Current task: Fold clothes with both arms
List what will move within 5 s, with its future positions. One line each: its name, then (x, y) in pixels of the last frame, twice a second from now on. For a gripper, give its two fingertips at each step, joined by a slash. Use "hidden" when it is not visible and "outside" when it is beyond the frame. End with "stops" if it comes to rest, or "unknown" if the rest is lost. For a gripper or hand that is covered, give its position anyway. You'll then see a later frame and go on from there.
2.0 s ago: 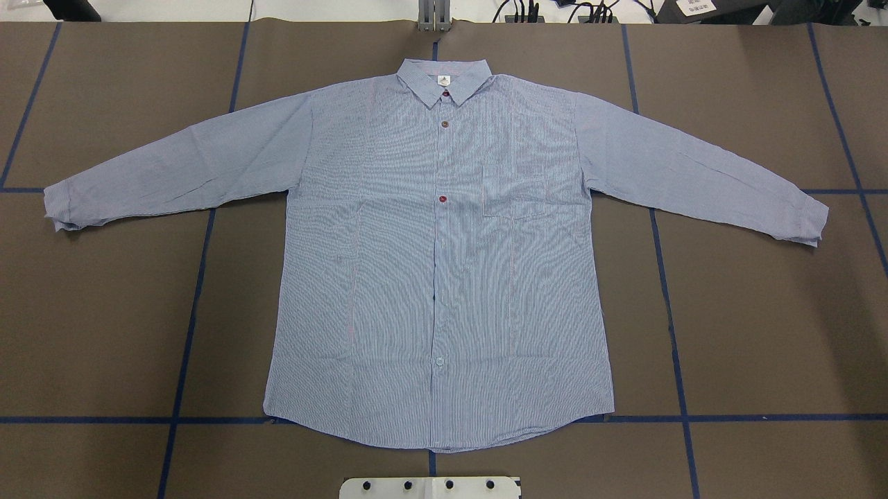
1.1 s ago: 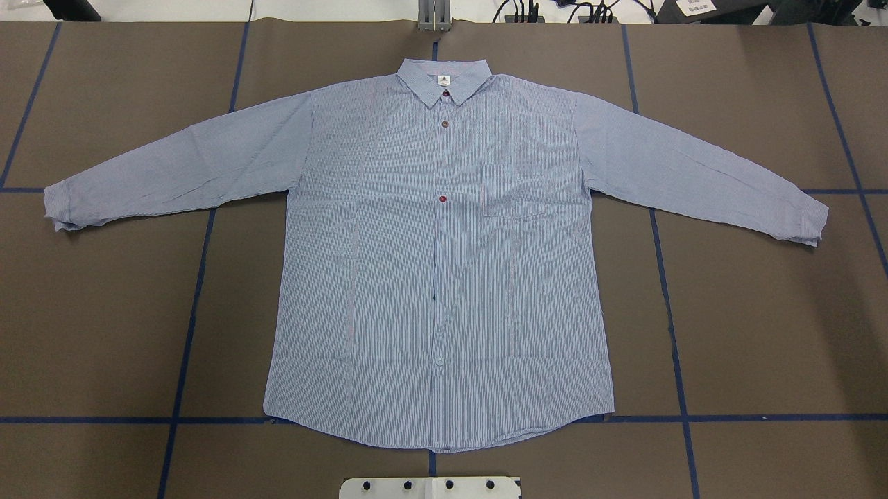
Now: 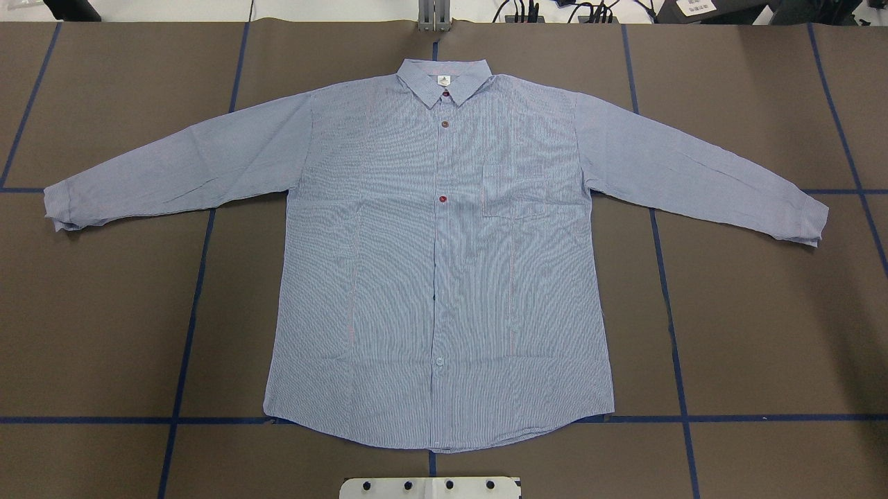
blue striped shirt: (438, 244) (438, 244) (438, 244) (438, 244) (438, 244) (438, 244) (438, 244) (431, 245) (420, 248) (411, 251) (408, 252)
robot's right gripper: outside (843, 213)/outside (803, 240)/(848, 232) (804, 246)/(839, 239) (793, 238)/(824, 232) (798, 236)/(816, 232) (802, 227)/(803, 227) (769, 175)/(770, 175) (593, 116)/(595, 116) (455, 99)/(457, 99) (397, 112)/(399, 112)

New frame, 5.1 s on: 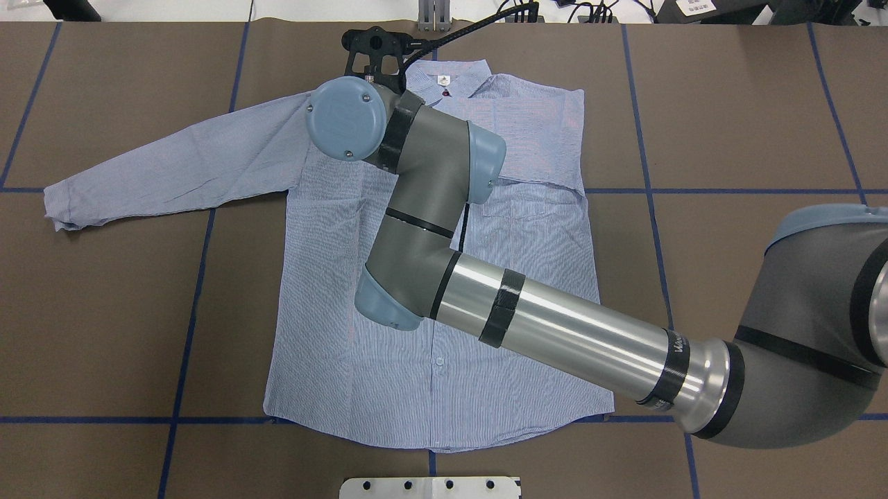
robot's right gripper: (394, 115)/(395, 115) (355, 127)/(371, 127) (330, 120)/(382, 122) (371, 121)/(420, 131) (391, 145)/(431, 162) (394, 156)/(422, 168) (383, 149)/(406, 158) (348, 140)/(367, 148) (314, 144)/(337, 154) (283, 116)/(336, 133) (378, 82)/(439, 89)

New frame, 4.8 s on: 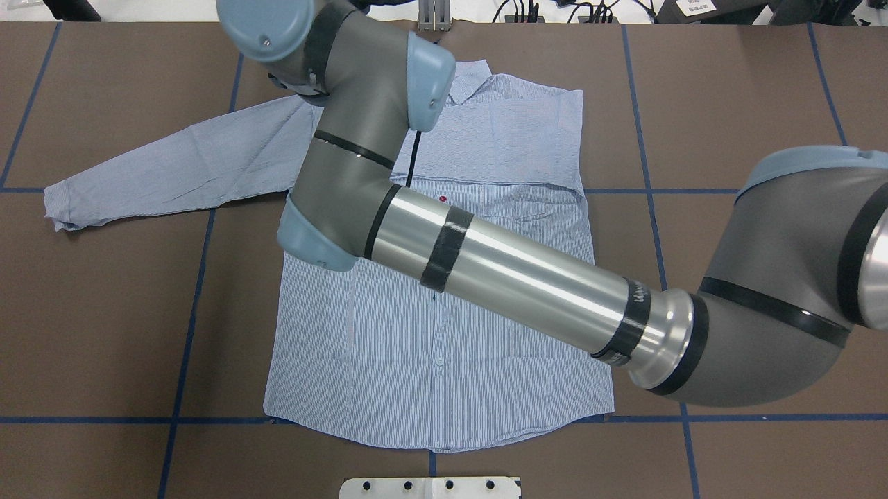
robot's left gripper: outside outside outside (28, 184)/(65, 178) (48, 204)/(78, 197) (39, 214)/(70, 207) (41, 215)/(70, 208) (49, 213)/(69, 209) (60, 211)/(63, 210) (85, 207)/(85, 206) (157, 159)/(158, 159)
robot's right gripper: (316, 94)/(374, 107) (496, 78)/(562, 76) (735, 73)/(801, 58) (874, 105)/outside (883, 110)/outside stops

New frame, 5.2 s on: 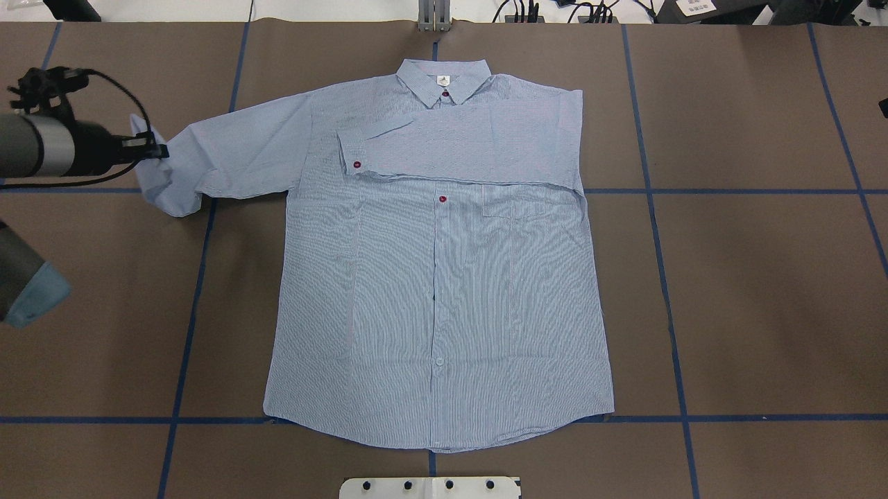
blue striped shirt: (418, 252) (430, 257) (437, 262) stops
robot's left gripper: (191, 136)/(191, 136) (315, 114)/(315, 114) (418, 94)/(418, 94) (453, 91)/(453, 91) (477, 132)/(478, 132) (498, 174)/(510, 170) (488, 179)/(539, 167) (404, 191)/(458, 188) (284, 230)/(340, 232) (243, 305)/(299, 304) (247, 368)/(296, 363)
robot's right gripper: (884, 111)/outside (885, 113)/outside (886, 115)/outside (887, 117)/outside (887, 118)/outside (886, 117)/outside (873, 112)/outside (716, 143)/(775, 144) (586, 247)/(644, 254) (566, 321)/(626, 330) (569, 330)/(629, 338)

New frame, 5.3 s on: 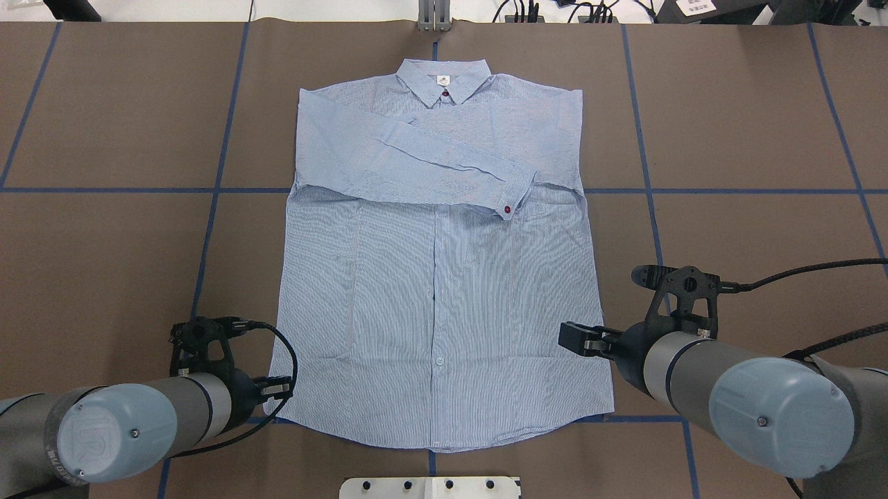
robot's left gripper: (265, 383)/(285, 380) (263, 386)/(278, 385) (263, 392)/(278, 390) (266, 402)/(280, 400) (265, 405)/(280, 404) (263, 406)/(279, 405) (264, 406)/(278, 405) (274, 404)/(275, 404) (281, 404)/(282, 404) (282, 402)/(283, 402) (286, 394)/(286, 394)
robot's right gripper: (569, 330)/(629, 338) (569, 329)/(629, 337) (569, 330)/(629, 338) (569, 331)/(629, 339) (568, 333)/(628, 341) (568, 333)/(628, 341) (568, 333)/(628, 341) (570, 333)/(630, 341) (592, 349)/(649, 356) (600, 376)/(652, 384) (608, 391)/(631, 396)

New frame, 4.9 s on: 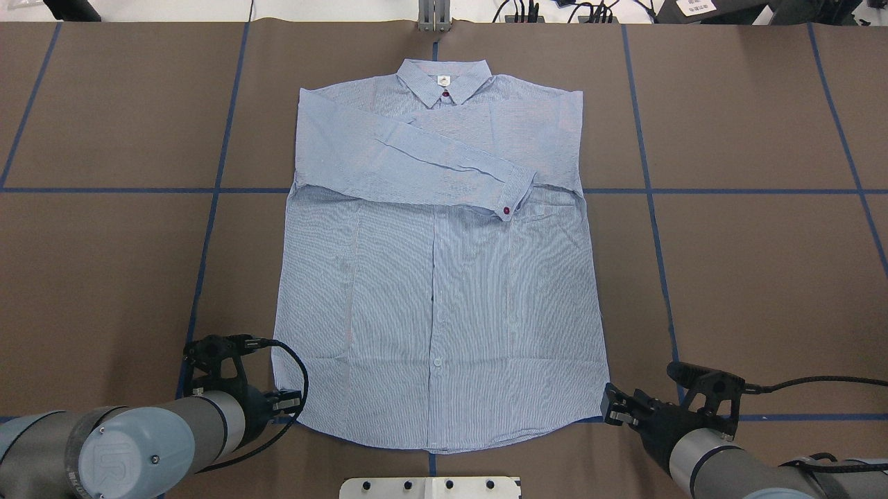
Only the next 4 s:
blue striped shirt: (438, 265) (438, 265) (438, 265) (438, 265) (438, 265) (440, 265) (441, 297) (440, 313) (441, 268)
robot's left gripper: (284, 395)/(285, 395) (289, 393)/(290, 393) (290, 392)/(291, 392) (290, 392)/(291, 392) (290, 392)/(290, 392) (294, 391)/(295, 391) (289, 409)/(290, 409) (247, 402)/(248, 402) (298, 278)/(299, 277)
robot's right gripper: (605, 389)/(635, 394) (606, 402)/(626, 407) (592, 404)/(611, 408) (597, 402)/(616, 406) (599, 406)/(605, 407) (596, 404)/(597, 405) (613, 401)/(614, 402) (659, 380)/(660, 380) (616, 284)/(617, 285)

